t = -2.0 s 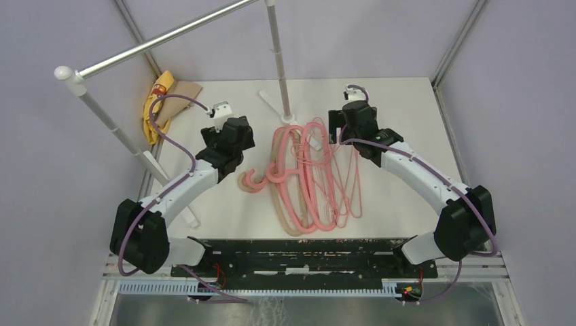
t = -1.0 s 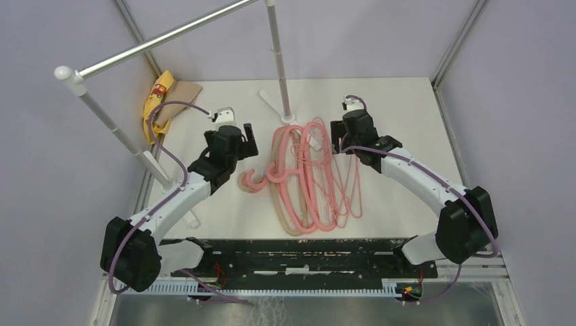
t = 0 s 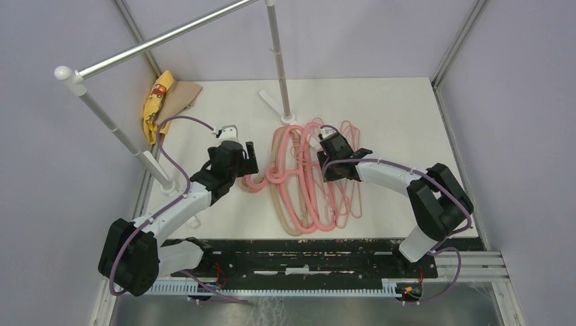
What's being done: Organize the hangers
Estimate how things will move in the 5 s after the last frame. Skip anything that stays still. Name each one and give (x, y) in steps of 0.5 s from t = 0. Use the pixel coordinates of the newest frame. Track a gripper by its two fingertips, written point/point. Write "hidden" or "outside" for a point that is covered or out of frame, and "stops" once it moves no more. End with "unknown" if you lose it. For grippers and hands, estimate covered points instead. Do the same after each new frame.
thin pink wire hanger: (328, 171) (327, 170) (327, 166) (326, 166) (327, 165) (327, 165) (311, 148) (269, 113) (239, 80) (236, 56) (234, 57)
thick pink plastic hanger: (311, 176) (308, 177) (303, 178) (301, 182) stops
robot's right gripper: (325, 177)/(334, 174) (328, 178)/(329, 178) (324, 170)/(324, 170) (319, 178)/(323, 177) (318, 180)/(325, 177) (323, 176)/(323, 176) (297, 144)/(297, 144) (263, 123)/(263, 123) (228, 68)/(228, 68) (232, 53)/(232, 53) (231, 54)/(231, 54)

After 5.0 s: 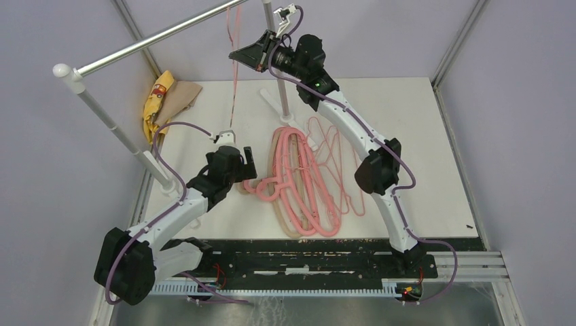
thin pink wire hanger: (234, 58) (233, 49) (236, 48) (246, 51) (256, 54) (258, 45) (255, 57) (267, 52) (264, 52) (262, 48) (253, 56)
thin pink wire hanger: (325, 176) (325, 176) (325, 176) (325, 176) (325, 176) (325, 176) (325, 176) (325, 176) (325, 176) (321, 169) (304, 148)
robot's right gripper: (231, 55)/(231, 55) (228, 47)/(228, 47) (233, 44)/(233, 44) (249, 36)/(251, 37) (262, 54)/(276, 56) (290, 70)/(313, 67) (322, 159)/(338, 156) (312, 188)/(322, 184) (314, 192)/(320, 190) (320, 190)/(320, 190) (299, 170)/(299, 170)

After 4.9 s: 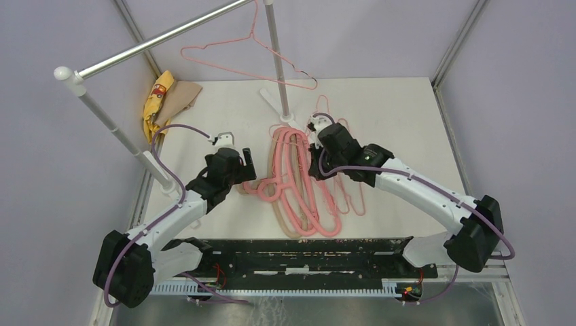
thin pink wire hanger: (251, 58) (259, 49) (258, 47) (255, 51) (253, 50) (262, 46) (266, 50) stops
thin pink wire hanger: (314, 150) (263, 144) (226, 101) (207, 72) (214, 67) (240, 52) (250, 53) stops
robot's right gripper: (310, 172)/(310, 172) (265, 162)/(265, 162) (219, 110)/(219, 110) (203, 90)/(203, 90) (206, 86)/(206, 86) (233, 66)/(233, 66) (243, 70)/(251, 72) (277, 83)/(294, 80) (308, 159)/(324, 153) (300, 206)/(311, 198) (300, 210)/(308, 205)

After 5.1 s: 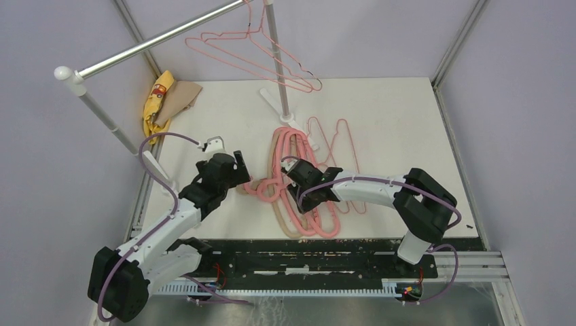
thick pink plastic hanger: (301, 184) (303, 175) (290, 168) (277, 161) (240, 126) (195, 82) (189, 61) (199, 59) (205, 67) (210, 84) (199, 82)
robot's left gripper: (220, 176)/(244, 169) (213, 180)/(237, 171) (209, 183)/(233, 173) (206, 186)/(230, 174) (207, 186)/(230, 175) (207, 186)/(230, 174) (207, 184)/(230, 173) (208, 185)/(232, 173) stops
robot's right gripper: (300, 209)/(305, 206) (305, 199)/(308, 197) (290, 187)/(293, 184) (291, 185)/(293, 183) (250, 159)/(252, 158) (198, 111)/(200, 111) (187, 87)/(189, 87) (196, 83)/(198, 84) (214, 92)/(227, 94) (261, 132)/(279, 122) (292, 217)/(302, 206)

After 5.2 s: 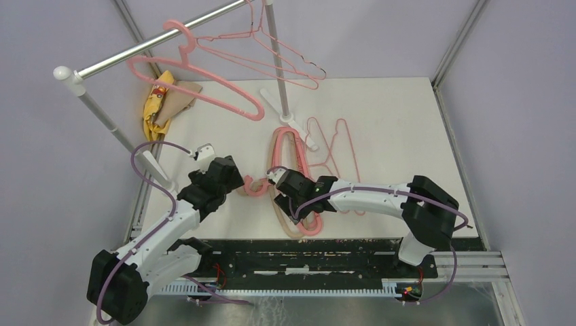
thin pink wire hanger: (265, 50) (263, 53) stops
thin pink wire hanger: (255, 56) (252, 56) (251, 58) (250, 59) (248, 60) (244, 60) (244, 61) (245, 61) stops
thick pink plastic hanger: (195, 81) (211, 73) (208, 76) (205, 80) (202, 83) (194, 85) stops
thick pink plastic hanger: (292, 182) (291, 182) (290, 182) (290, 182) (289, 182) (285, 181) (300, 171) (310, 162) (296, 164) (292, 161) (267, 143)
robot's left gripper: (212, 186)/(235, 176) (212, 186)/(235, 175) (211, 186)/(235, 175) (211, 187)/(234, 176) (211, 187)/(234, 176) (211, 188)/(234, 177) (211, 187)/(234, 177) (211, 189)/(234, 178) (211, 191)/(235, 181) (209, 197)/(233, 187) (209, 196)/(233, 186)
robot's right gripper: (291, 218)/(301, 207) (290, 216)/(298, 208) (289, 216)/(297, 209) (291, 221)/(299, 212) (286, 219)/(294, 211) (293, 212)/(296, 209) (309, 203)/(312, 200) (318, 185)/(322, 182) (310, 193)/(313, 191) (300, 189)/(303, 187) (278, 171)/(281, 170)

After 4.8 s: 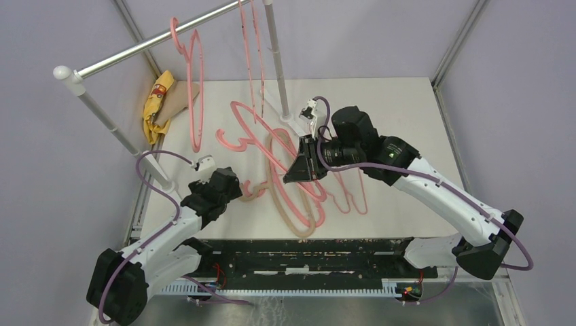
thick pink plastic hanger: (273, 152) (257, 124) (245, 108) (236, 96) (226, 83) (219, 76) (219, 74) (213, 78) (221, 71) (214, 73) (212, 72)
robot's right gripper: (284, 178)/(287, 177) (266, 152)/(268, 152) (249, 130)/(251, 131) (245, 122)/(247, 124) (221, 96)/(223, 98) (214, 85)/(216, 87) (222, 95)/(224, 97) (254, 112)/(267, 111) (288, 211)/(300, 199) (287, 225)/(297, 213) (283, 226)/(292, 216)

